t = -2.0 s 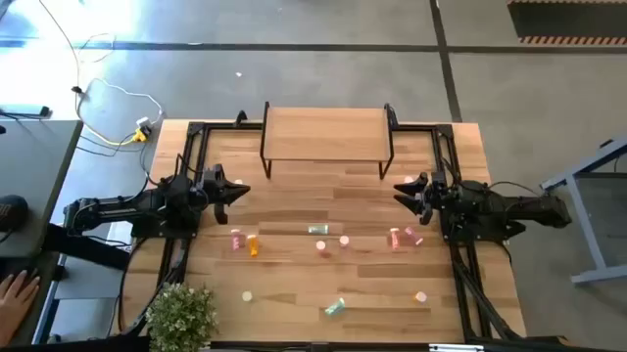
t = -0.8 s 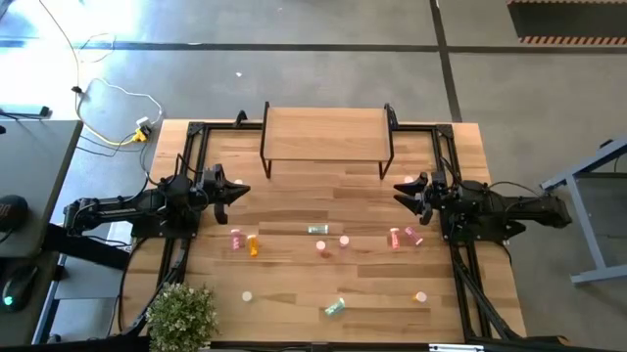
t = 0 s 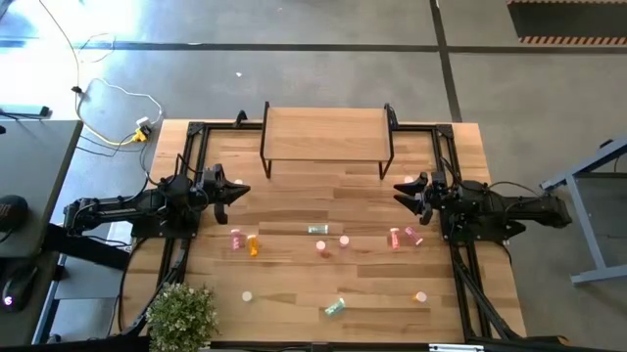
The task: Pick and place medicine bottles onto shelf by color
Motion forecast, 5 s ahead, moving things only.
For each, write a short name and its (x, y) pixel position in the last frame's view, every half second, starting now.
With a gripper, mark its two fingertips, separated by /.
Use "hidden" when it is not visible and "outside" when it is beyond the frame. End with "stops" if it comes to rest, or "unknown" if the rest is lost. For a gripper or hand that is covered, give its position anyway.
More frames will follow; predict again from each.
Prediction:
robot's left gripper: (251, 189)/(251, 189) (251, 189)/(251, 189) (251, 189)/(251, 189) (251, 191)/(251, 191) (251, 190)/(251, 192) (248, 179)/(249, 191) (252, 175)/(252, 190) (283, 189)/(284, 204) (305, 213)/(306, 228) (319, 229)/(320, 245) (323, 236)/(324, 251)

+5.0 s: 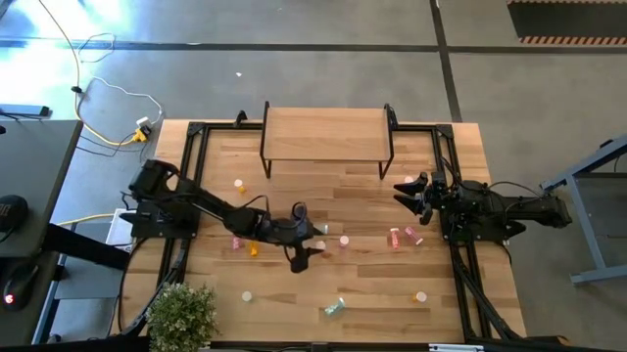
coral medicine bottle with white cap: (322, 248) (322, 248) (322, 248) (319, 229) (316, 199) (312, 169) (290, 121) (285, 110) (285, 116) hidden hidden
robot's left gripper: (323, 236)/(324, 251) (323, 239)/(324, 254) (323, 241)/(324, 251) (323, 242)/(324, 250) (329, 225)/(330, 233) (314, 160)/(318, 166) (288, 102)/(293, 107) (284, 109)/(289, 113) (280, 109)/(286, 113) stops
robot's right gripper: (393, 195)/(393, 187) (393, 195)/(393, 187) (393, 195)/(393, 187) (393, 195)/(393, 187) (394, 194)/(394, 186) (395, 193)/(394, 184) (396, 183)/(397, 178) (398, 176)/(400, 171) stops

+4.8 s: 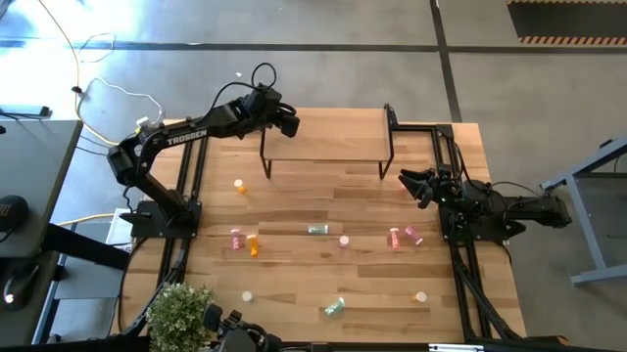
robot's left gripper: (280, 112)/(286, 115) (278, 112)/(287, 116) (280, 109)/(291, 114) (276, 99)/(287, 104) (295, 135)/(303, 145) (304, 180)/(310, 192) (297, 209)/(302, 223) (290, 218)/(294, 231) (286, 220)/(291, 233) stops
robot's right gripper: (398, 176)/(400, 171) (398, 176)/(400, 171) (398, 176)/(400, 171) (404, 172)/(405, 166) (406, 174)/(407, 166) (392, 201)/(392, 189) (375, 219)/(373, 204) (358, 238)/(356, 222) (347, 247)/(345, 232) (343, 250)/(341, 237) (343, 247)/(342, 240)

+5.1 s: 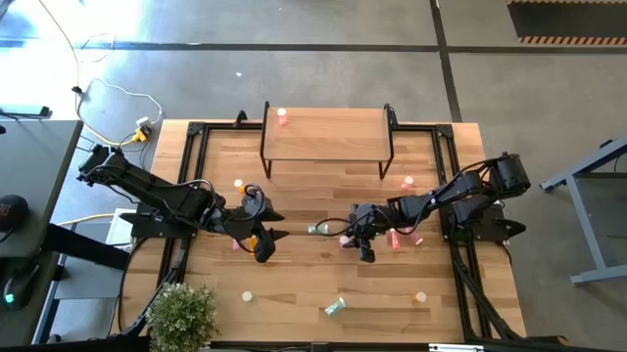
pink medicine bottle with white cap: (344, 242) (327, 230) (319, 168) (317, 120) (321, 105) (314, 119) stops
robot's left gripper: (284, 219)/(289, 233) (280, 198)/(286, 211) (267, 163)/(274, 176) (265, 152)/(272, 165) (265, 150)/(272, 163) (265, 150)/(272, 163) (265, 150)/(272, 163) (265, 150)/(272, 163) (265, 150)/(272, 163) (264, 154)/(271, 167) (265, 171)/(269, 185)
robot's right gripper: (342, 247)/(342, 241) (323, 229)/(323, 223) (306, 167)/(308, 161) (317, 104)/(321, 98) (316, 110)/(318, 104) (310, 124)/(312, 118) (309, 123)/(310, 118) (310, 125)/(311, 119) (310, 125)/(312, 116) (311, 123)/(314, 114) (319, 119)/(324, 111)

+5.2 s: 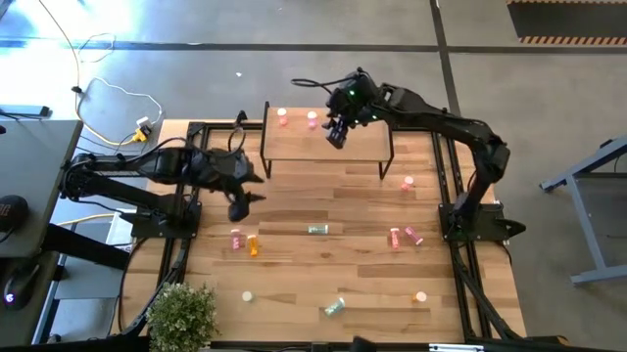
robot's left gripper: (264, 185)/(265, 199) (256, 220)/(253, 236) (245, 257)/(243, 272) (236, 283)/(230, 298) (241, 278)/(233, 292) (248, 283)/(239, 297) (253, 291)/(244, 305) (255, 293)/(247, 306) (255, 295)/(249, 306) stops
robot's right gripper: (323, 128)/(327, 119) (325, 142)/(330, 133) (330, 164)/(333, 154) stops

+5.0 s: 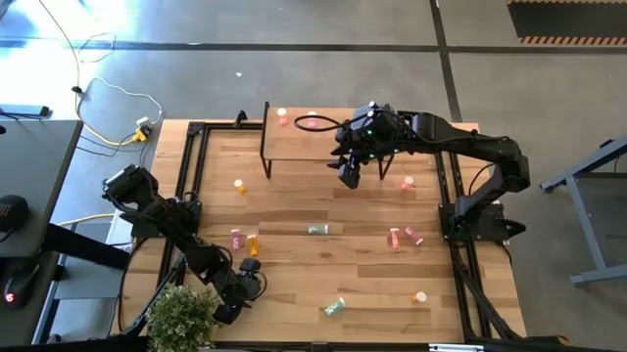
green medicine bottle with white cap: hidden hidden (248, 297) (248, 297) (248, 297) (248, 297) (255, 295) (282, 276) (301, 240) (320, 204) (331, 182)
robot's left gripper: (254, 299)/(250, 308) (259, 299)/(254, 308) (258, 299)/(254, 308) (258, 296)/(256, 306) (255, 297)/(252, 306) (253, 299)/(251, 306) (262, 300)/(260, 306) (295, 281)/(294, 287) (324, 238)/(324, 244) (339, 198)/(340, 204) (343, 175)/(344, 182)
robot's right gripper: (328, 165)/(332, 155) (328, 165)/(332, 155) (329, 165)/(332, 156) (329, 165)/(332, 155) (329, 165)/(332, 155) (329, 165)/(332, 155) (329, 168)/(332, 158) (336, 170)/(339, 159) (338, 175)/(341, 161) stops

